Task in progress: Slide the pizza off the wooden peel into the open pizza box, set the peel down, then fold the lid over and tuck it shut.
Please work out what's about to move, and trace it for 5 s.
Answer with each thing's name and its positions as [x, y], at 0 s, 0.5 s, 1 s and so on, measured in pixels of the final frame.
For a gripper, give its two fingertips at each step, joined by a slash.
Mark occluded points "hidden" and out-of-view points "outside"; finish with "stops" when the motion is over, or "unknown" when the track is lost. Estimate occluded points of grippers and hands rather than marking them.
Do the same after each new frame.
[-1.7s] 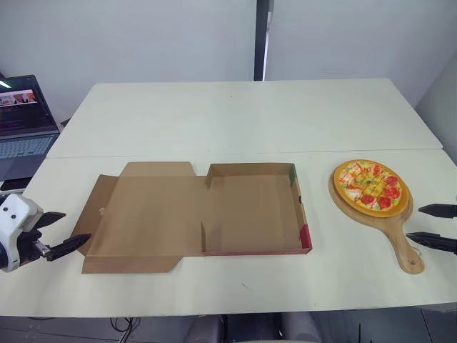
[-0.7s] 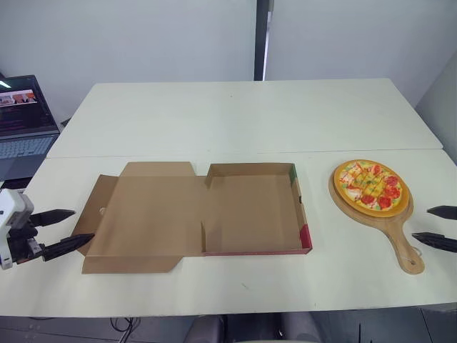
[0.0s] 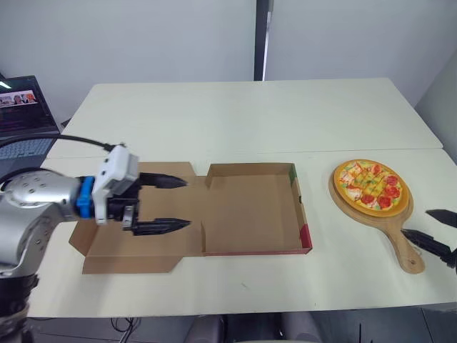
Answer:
toy pizza: [371, 187] [368, 186] [365, 185] [364, 181] [357, 163] [303, 148] [273, 168] [268, 183] [253, 215] stops
wooden pizza peel: [374, 204] [372, 202] [370, 201] [369, 197] [362, 180] [314, 158] [286, 167] [290, 162] [298, 150] [329, 140] [351, 163]
left gripper: [187, 184]/[191, 222] [209, 189]/[209, 230] [231, 194]/[227, 239] [244, 193]/[240, 239] [220, 175]/[224, 216] [188, 181]/[197, 219] [173, 193]/[182, 231] [176, 195]/[185, 234] [182, 198]/[189, 237] [197, 186]/[204, 228] [225, 178]/[233, 219]
right gripper: [426, 212]/[401, 229] [413, 218]/[394, 231] [400, 224]/[388, 232] [390, 226]/[383, 230] [388, 205]/[380, 211] [358, 171]/[348, 185] [333, 169]/[329, 185] [336, 163]/[333, 179] [345, 149]/[341, 166] [375, 154]/[366, 168] [388, 186]/[378, 195]

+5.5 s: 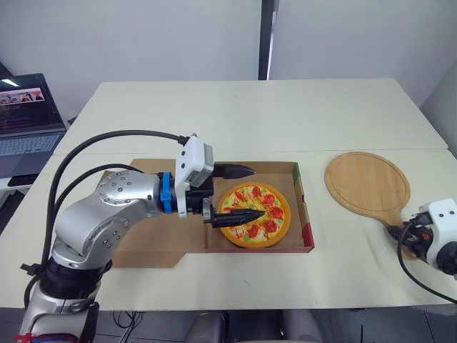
left gripper: [256, 172]/[265, 212] [260, 170]/[270, 210] [193, 171]/[216, 199] [113, 224]/[123, 238] [101, 243]/[102, 265] [109, 239]/[112, 266] [108, 237]/[113, 267] [107, 241]/[112, 263] [101, 249]/[104, 257] [104, 251]/[105, 258] [104, 248]/[108, 262]
right gripper: [395, 223]/[386, 227] [416, 210]/[384, 224] [356, 152]/[338, 184] [284, 152]/[280, 190] [261, 162]/[263, 201] [255, 164]/[259, 204] [249, 168]/[256, 209] [246, 168]/[253, 209] stops

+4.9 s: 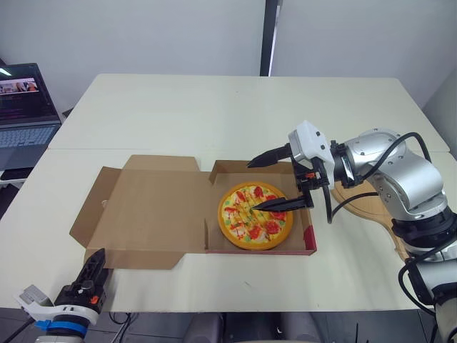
toy pizza: [253, 215] [253, 215] [253, 215] [253, 215] [256, 214] [258, 209] [254, 211] [243, 220] [230, 226] stops
cardboard pizza box: [194, 211] [194, 211] [193, 210] [190, 208] [189, 200] [190, 179] [201, 170] [218, 171] [230, 178] stops
left gripper: [104, 248]/[107, 262] [107, 245]/[111, 261] [113, 242]/[116, 258] [112, 245]/[112, 249] [113, 229]/[114, 233] [120, 191]/[121, 195] [133, 168]/[133, 171] [151, 145]/[151, 148] [170, 131]/[170, 133] [173, 131]/[173, 133] [175, 130]/[175, 133]
right gripper: [247, 166]/[252, 208] [247, 166]/[252, 208] [247, 166]/[252, 208] [249, 163]/[253, 204] [265, 147]/[264, 177] [297, 147]/[294, 152] [303, 168]/[302, 170] [301, 193]/[300, 196] [293, 214]/[293, 217] [296, 166]/[288, 174] [292, 120]/[278, 130]

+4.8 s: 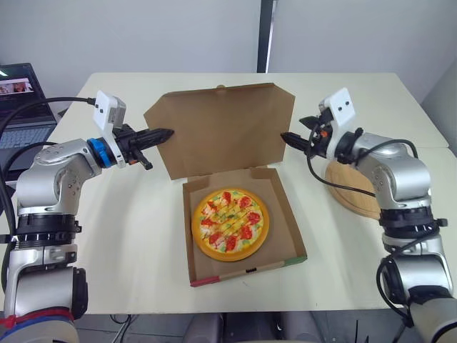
toy pizza: [230, 224] [229, 224] [237, 213] [245, 203] [251, 195] [252, 197] [252, 202] [251, 203] [250, 203] [251, 203] [253, 200]
cardboard pizza box: [231, 177] [231, 177] [242, 165] [253, 154] [262, 147] [264, 155] [262, 164] [259, 167] [258, 168] [260, 165] [264, 160]
left gripper: [174, 131]/[174, 133] [175, 130]/[175, 132] [188, 118]/[188, 120] [201, 105]/[201, 108] [212, 97]/[213, 99] [212, 106]/[212, 108] [206, 119]/[204, 119] [202, 133]/[186, 127] [196, 136]/[186, 132] [198, 130]/[196, 129] [207, 121]/[206, 120]
right gripper: [299, 120]/[281, 134] [281, 120]/[274, 124] [293, 116]/[288, 120] [305, 112]/[302, 116] [316, 111]/[314, 115] [318, 120]/[316, 124] [313, 127]/[311, 131] [308, 129]/[307, 132] [305, 129]/[304, 132] [307, 126]/[306, 129] [312, 121]/[311, 124]

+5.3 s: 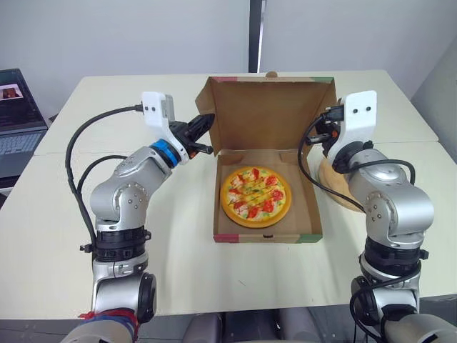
toy pizza: [256, 197] [259, 197] [260, 197] [259, 198] [257, 200] [260, 201] stops
cardboard pizza box: [268, 156] [275, 156] [276, 160] [275, 177] [273, 196] [276, 198] [278, 200] [280, 201] [279, 203] [278, 203] [276, 204]
left gripper: [214, 115]/[213, 114] [224, 114]/[223, 112] [225, 124]/[223, 123] [222, 144]/[221, 142] [219, 164]/[218, 163] [223, 169]/[222, 167] [226, 171]/[224, 170] [228, 176]/[226, 174] [233, 180]/[232, 178] [239, 181]/[238, 179] [245, 182]/[244, 179]
right gripper: [316, 119]/[315, 121] [324, 119]/[323, 121] [325, 123]/[324, 126] [323, 149]/[321, 152] [320, 179]/[318, 183] [329, 190]/[312, 199] [352, 179]/[335, 188] [339, 157]/[334, 161] [317, 154]/[316, 157] stops

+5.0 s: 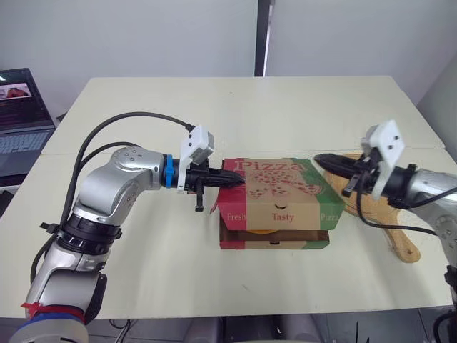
cardboard pizza box: [276, 204] [276, 204] [271, 204] [269, 204] stops
left gripper: [245, 182]/[244, 179] [253, 183]/[252, 181] [259, 185]/[259, 182] [262, 186]/[262, 183] [262, 190]/[262, 188] [261, 195]/[260, 192] [259, 198]/[258, 196] [260, 203]/[259, 201] [260, 210]/[260, 208] stops
right gripper: [315, 156]/[313, 159] [325, 177]/[324, 180] [323, 189]/[322, 192] [323, 196]/[322, 199] [322, 205]/[322, 209] [330, 205]/[327, 213] [331, 196]/[323, 219] [308, 199]/[300, 234] [305, 201]/[296, 235] [302, 204]/[293, 236] [278, 202]/[274, 212]

